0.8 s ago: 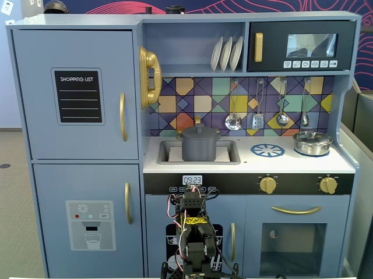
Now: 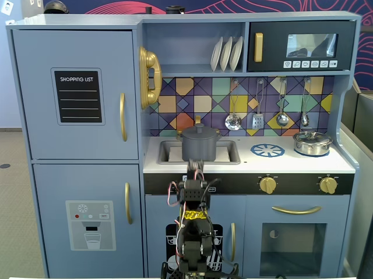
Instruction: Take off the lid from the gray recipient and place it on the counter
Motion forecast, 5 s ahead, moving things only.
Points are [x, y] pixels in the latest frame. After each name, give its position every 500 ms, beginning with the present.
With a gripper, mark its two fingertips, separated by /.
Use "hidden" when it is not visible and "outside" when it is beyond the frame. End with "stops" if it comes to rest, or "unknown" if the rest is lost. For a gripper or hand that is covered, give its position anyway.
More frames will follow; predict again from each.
gray round lid: [199, 132] [199, 132] [199, 132] [199, 132] [199, 132] [199, 132] [218, 130] [237, 128] [251, 138] [261, 156] [262, 159]
black robot gripper: [193, 178]/[198, 178] [189, 141]/[197, 141] [191, 131]/[201, 131] [195, 127]/[206, 127] [196, 126]/[206, 126] [196, 127]/[202, 127] [215, 125]/[221, 125] [233, 124]/[239, 124] [247, 134]/[253, 134] [259, 151]/[264, 152] [261, 154]/[266, 156]

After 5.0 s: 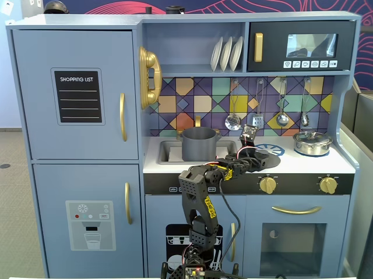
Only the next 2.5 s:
black robot gripper: [261, 154]/[266, 156] [260, 153]/[270, 156] [258, 145]/[273, 149] [224, 162]/[234, 164] [195, 180]/[201, 180] [189, 200]/[194, 200]

